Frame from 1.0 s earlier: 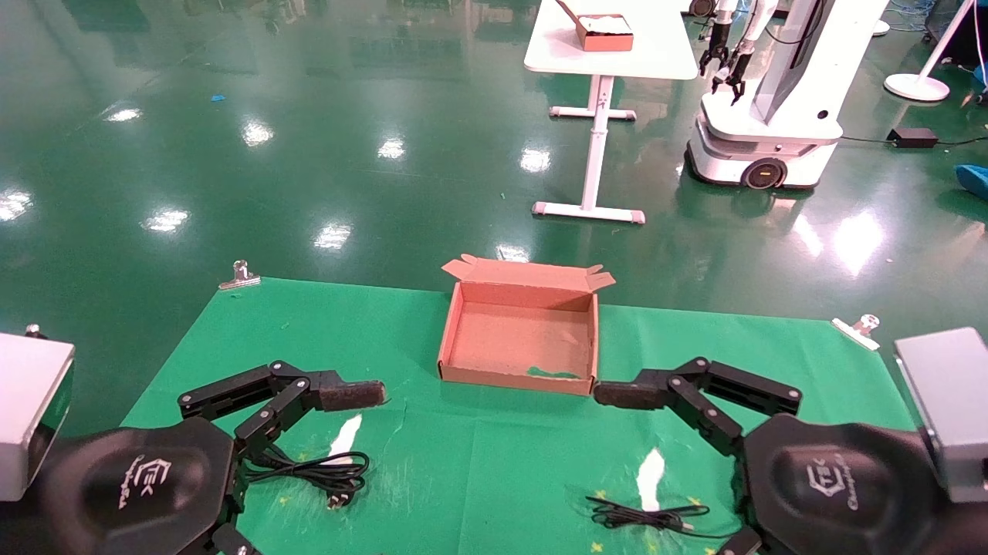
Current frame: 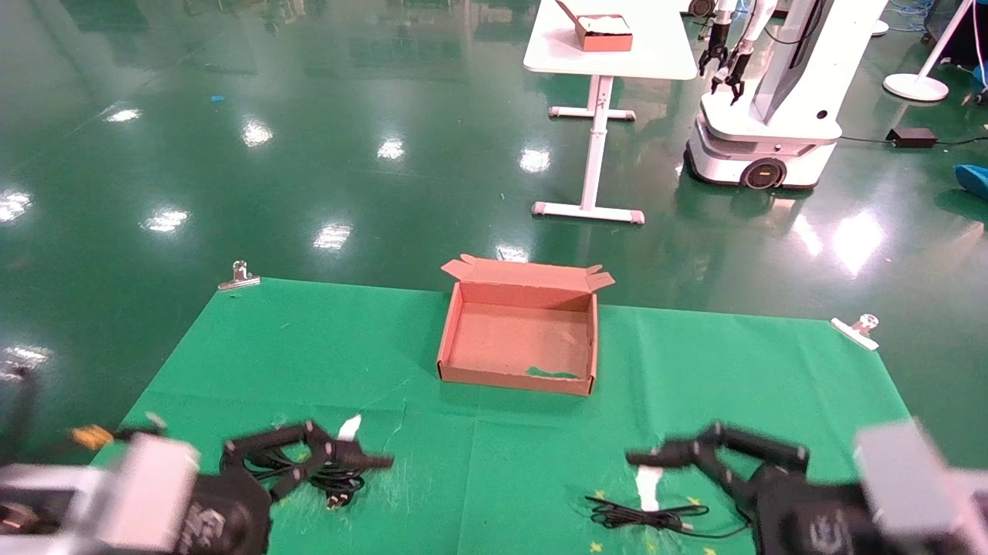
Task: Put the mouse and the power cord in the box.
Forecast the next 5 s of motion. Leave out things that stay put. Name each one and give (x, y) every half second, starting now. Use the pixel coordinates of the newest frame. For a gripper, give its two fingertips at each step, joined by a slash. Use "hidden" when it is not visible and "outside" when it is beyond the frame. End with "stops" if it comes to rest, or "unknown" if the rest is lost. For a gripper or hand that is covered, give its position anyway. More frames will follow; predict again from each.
black wired mouse: (763, 503) (763, 503) (763, 503) (763, 503) (762, 502) (760, 500) (763, 481) (653, 386) (521, 332) (515, 341) (519, 341)
black bundled power cord: (304, 472) (304, 472) (304, 472) (304, 472) (305, 472) (308, 470) (306, 436) (341, 248) (359, 184) (393, 263) (492, 315)
robot's left gripper: outside/(381, 483) (319, 525)/(336, 454) (290, 499)/(307, 437) (286, 498)/(304, 440) (293, 491)/(306, 446) (300, 479)/(306, 458) (310, 438)/(311, 430) (362, 232)/(358, 225) (357, 204)/(354, 196) (397, 254)/(395, 247) (498, 318)/(498, 310)
robot's right gripper: outside/(645, 465) (706, 550)/(699, 475) (673, 522)/(664, 456) (668, 520)/(659, 458) (663, 511)/(656, 465) (657, 498)/(655, 477) (664, 437)/(664, 431) (615, 277)/(617, 271) (538, 291)/(540, 287) (555, 298)/(558, 292) (653, 203)/(663, 180)

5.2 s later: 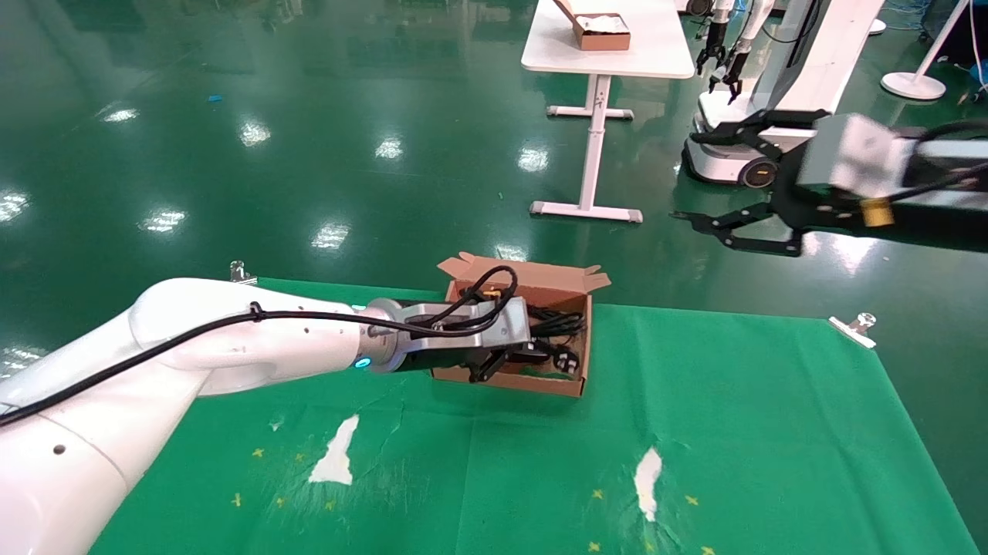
black bundled power cord: (531, 336) (537, 296) (516, 341) (513, 355) stops
robot's left gripper: (517, 325)/(517, 317) (528, 300)/(528, 292) (533, 339)/(530, 322) (528, 382)/(514, 340) (492, 418)/(469, 347) (415, 493)/(402, 383) outside/(364, 420) outside/(368, 416) stops
robot's right gripper: (690, 174)/(705, 135) (737, 171)/(763, 95) (716, 203)/(746, 118) (678, 258)/(708, 172) (643, 336)/(668, 244) (612, 458)/(627, 344) (601, 552)/(607, 412) (602, 537)/(609, 402) (603, 531)/(611, 398) stops

